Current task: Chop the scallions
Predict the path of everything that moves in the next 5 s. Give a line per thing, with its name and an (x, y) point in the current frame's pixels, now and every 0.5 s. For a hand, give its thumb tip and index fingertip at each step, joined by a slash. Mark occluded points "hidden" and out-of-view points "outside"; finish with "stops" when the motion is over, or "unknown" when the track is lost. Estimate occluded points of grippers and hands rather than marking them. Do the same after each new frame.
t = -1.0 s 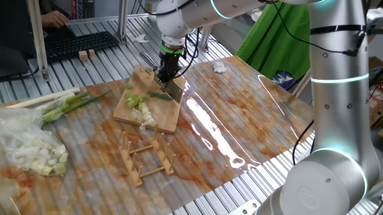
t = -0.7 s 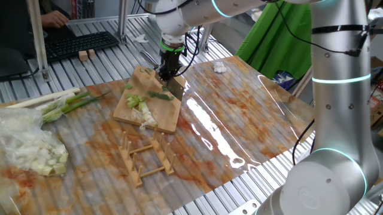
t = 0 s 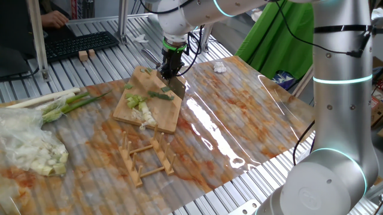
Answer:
human hand: (65, 19)/(68, 22) (65, 19)/(68, 22) (65, 19)/(68, 22) (65, 19)/(68, 22) (65, 19)/(68, 22) (65, 19)/(68, 22) (65, 19)/(68, 22) (65, 19)/(68, 22) (65, 18)/(68, 21) (71, 16)/(75, 20) (90, 23)/(98, 28)

